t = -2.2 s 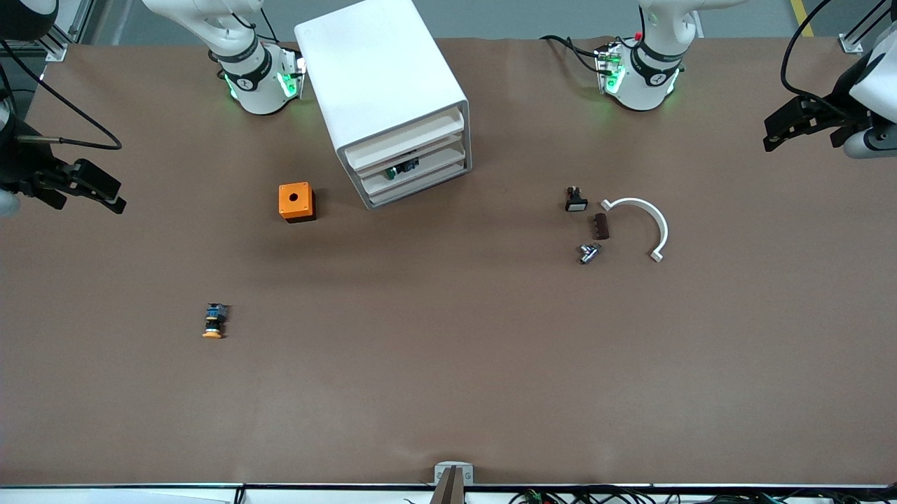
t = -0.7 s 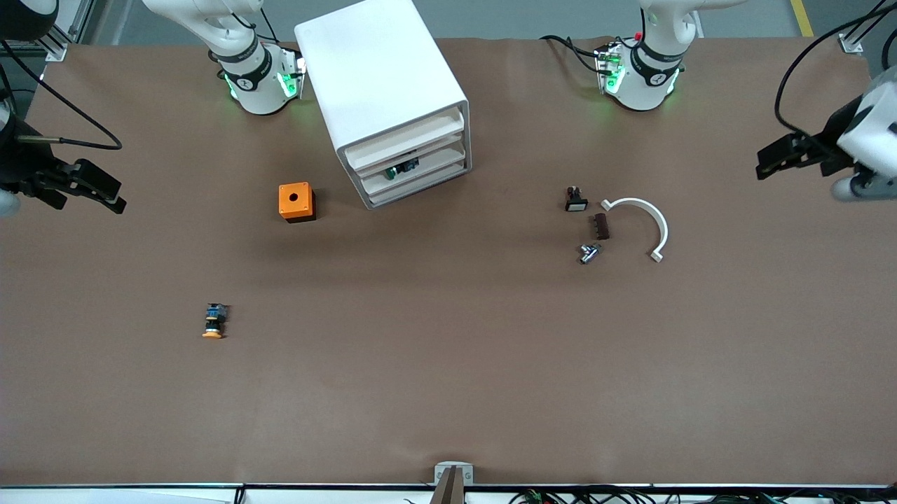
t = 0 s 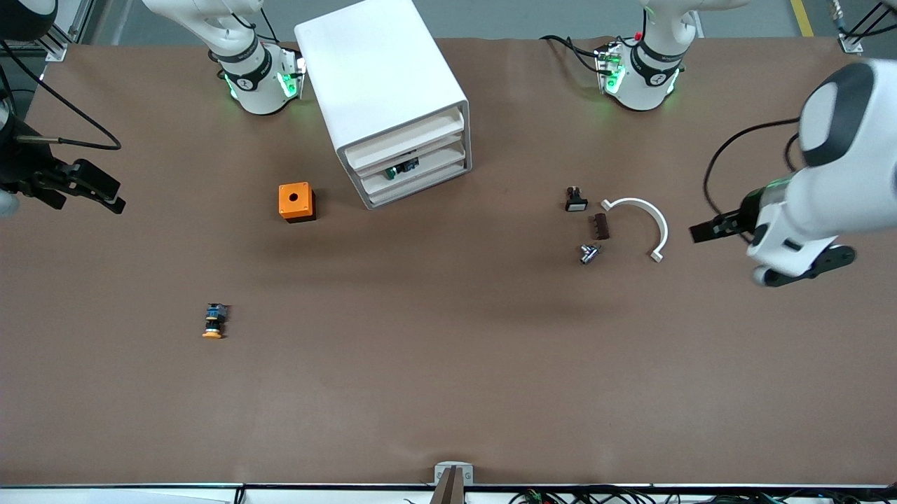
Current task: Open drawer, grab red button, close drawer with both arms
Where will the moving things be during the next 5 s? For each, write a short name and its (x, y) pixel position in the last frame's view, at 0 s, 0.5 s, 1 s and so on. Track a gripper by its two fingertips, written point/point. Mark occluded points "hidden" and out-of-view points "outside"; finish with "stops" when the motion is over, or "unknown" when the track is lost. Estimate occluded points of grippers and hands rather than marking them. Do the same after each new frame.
robot's left gripper: (696, 232)/(745, 216) (635, 248)/(673, 222) (601, 250)/(628, 216) (576, 245)/(589, 207) (561, 237)/(565, 199) (541, 230)/(539, 194) (522, 225)/(518, 194) (508, 222)/(506, 193) (501, 220)/(499, 193) (489, 215)/(488, 189) (470, 202)/(468, 177)

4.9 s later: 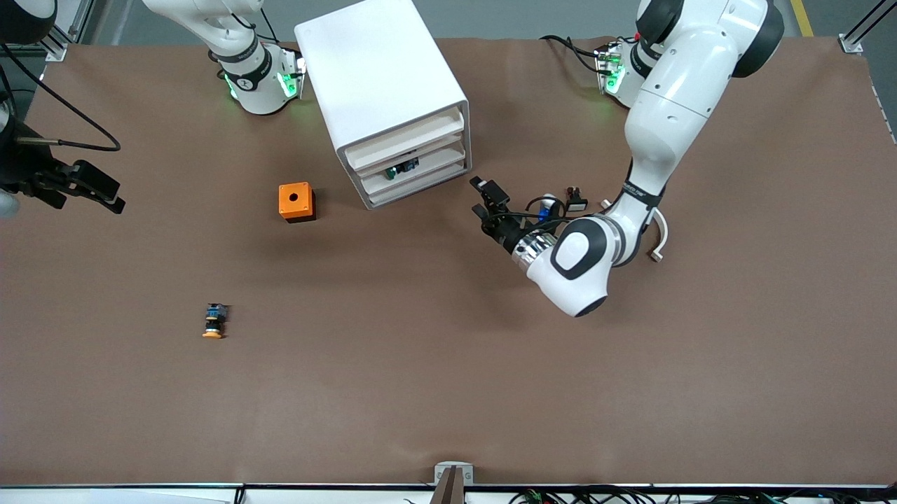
white drawer: (388, 106) (388, 106) (388, 106) (388, 106) (389, 109) (391, 112) (397, 123) (408, 147) (419, 170) stops
red push button: hidden hidden hidden hidden hidden hidden hidden (416, 177) (429, 201) stops
robot's left gripper: (473, 204)/(471, 179) (452, 185)/(450, 162) (442, 170)/(439, 148) (434, 157)/(432, 137) (431, 149)/(429, 136) (430, 145)/(430, 142) (435, 154)/(434, 150) (448, 176)/(447, 172) (461, 200)/(460, 196) (466, 206)/(465, 200) (484, 226)/(479, 205)
robot's right gripper: (66, 204)/(120, 209) (66, 204)/(120, 208) (66, 204)/(120, 208) (67, 203)/(121, 207) (67, 203)/(121, 207) (67, 202)/(121, 207) (68, 203)/(122, 207) (83, 207)/(136, 212) (146, 205)/(194, 218) (214, 197)/(256, 218) (257, 187)/(296, 212)

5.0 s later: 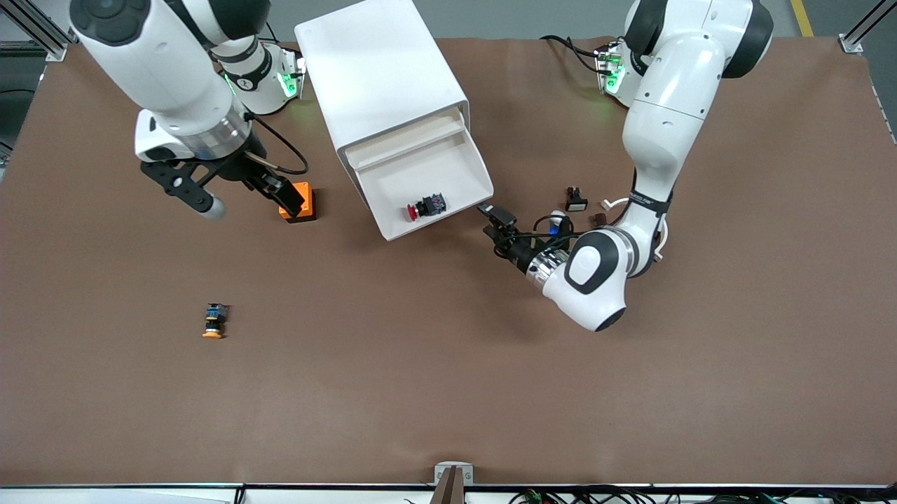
red push button: (426, 207) (426, 207) (426, 207) (426, 207) (426, 207) (426, 207) (426, 208) (425, 210) (391, 226) (331, 253) (251, 291)
robot's left gripper: (484, 226)/(479, 205) (520, 256)/(513, 229) (571, 276)/(561, 247) (612, 285)/(599, 250) (652, 291)/(643, 247) (657, 291)/(662, 244) (657, 294)/(670, 249) (657, 291)/(685, 254) (645, 290)/(679, 258) (609, 300)/(648, 277) (558, 288)/(598, 273)
robot's right gripper: (256, 187)/(295, 212) (292, 185)/(327, 213) (339, 191)/(369, 222) (376, 193)/(402, 226) (402, 192)/(425, 224) (416, 189)/(438, 219) (418, 189)/(439, 218) (425, 200)/(435, 213) (397, 210)/(411, 222) (325, 243)/(344, 253) (245, 277)/(265, 283)

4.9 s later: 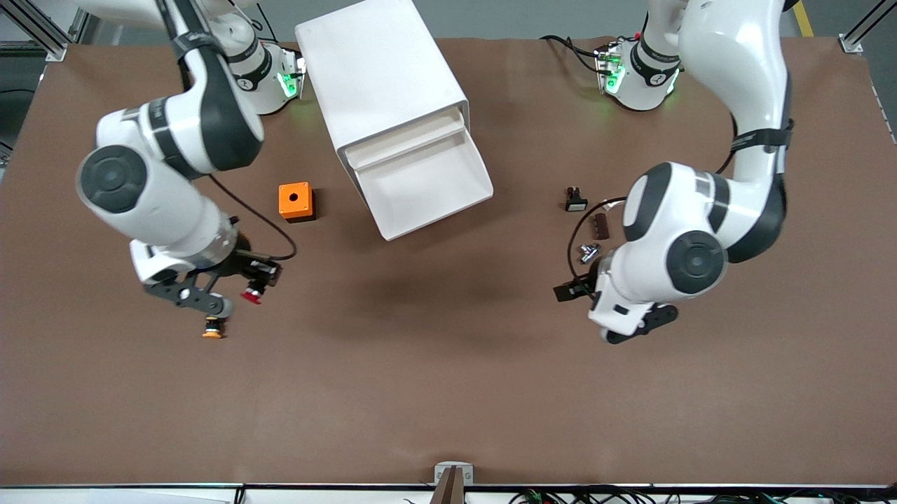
white drawer: (421, 174) (421, 174) (421, 174) (421, 174) (421, 174) (420, 172) (416, 167) (412, 161) (408, 151) (401, 136) (395, 123)
red push button: (256, 287) (220, 312) (222, 324) (230, 333) (239, 335) (244, 331) (246, 330) stops
robot's left gripper: (564, 290)/(605, 274) (522, 282)/(561, 267) (501, 282)/(538, 266) (477, 278)/(513, 262) (459, 263)/(495, 247) (451, 243)/(486, 227) (442, 222)/(478, 207) (437, 216)/(473, 201) (429, 204)/(465, 189) (419, 191)/(455, 178) (415, 183)/(451, 171)
robot's right gripper: (254, 274)/(274, 280) (212, 301)/(232, 305) (209, 321)/(228, 322) (222, 328)/(240, 329) (232, 330)/(249, 331) (235, 329)/(252, 329) (238, 326)/(255, 325) (239, 324)/(256, 323) (240, 322)/(256, 321) (230, 322)/(259, 320) (203, 333)/(243, 330)

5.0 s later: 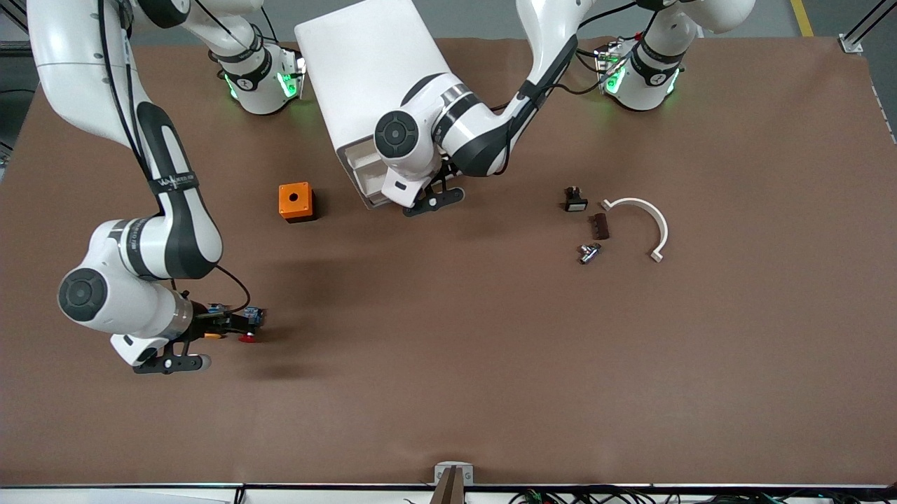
white drawer: (395, 123) (391, 113) (390, 110) stops
robot's left gripper: (415, 183)/(451, 171) (412, 177)/(448, 167) (410, 172)/(446, 162) (410, 170)/(446, 162) (408, 166)/(444, 159) (408, 165)/(444, 160) (409, 167)/(445, 161) (431, 200)/(467, 189) (463, 235)/(501, 219) (517, 270)/(556, 246) (611, 297)/(649, 269)
robot's right gripper: (203, 333)/(243, 330) (166, 337)/(210, 333) (138, 326)/(184, 326) (114, 300)/(163, 301) (94, 266)/(145, 267) (90, 240)/(142, 241) (98, 216)/(150, 218) (103, 206)/(154, 209) stops

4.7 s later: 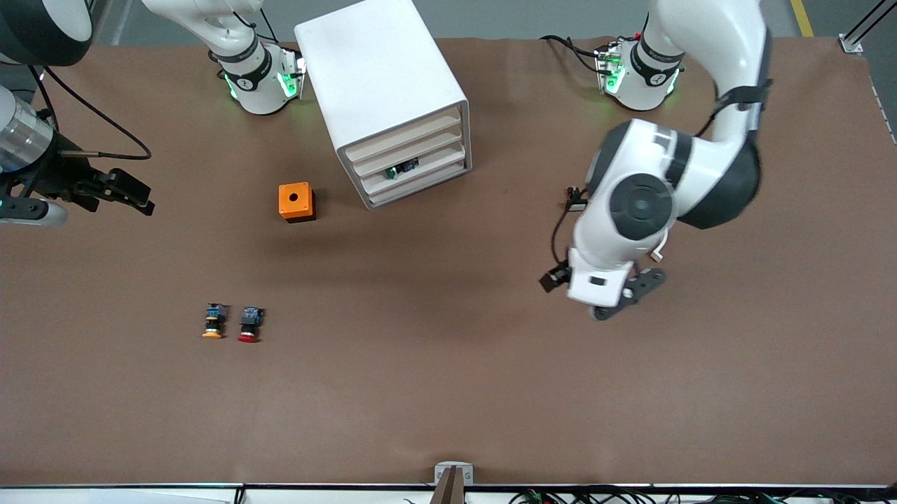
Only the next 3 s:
robot's left gripper: (556, 283)/(594, 258) (643, 302)/(680, 273) (725, 294)/(764, 267) (797, 269)/(839, 243) (831, 214)/(884, 196) (793, 172)/(851, 160) (768, 170)/(825, 163)

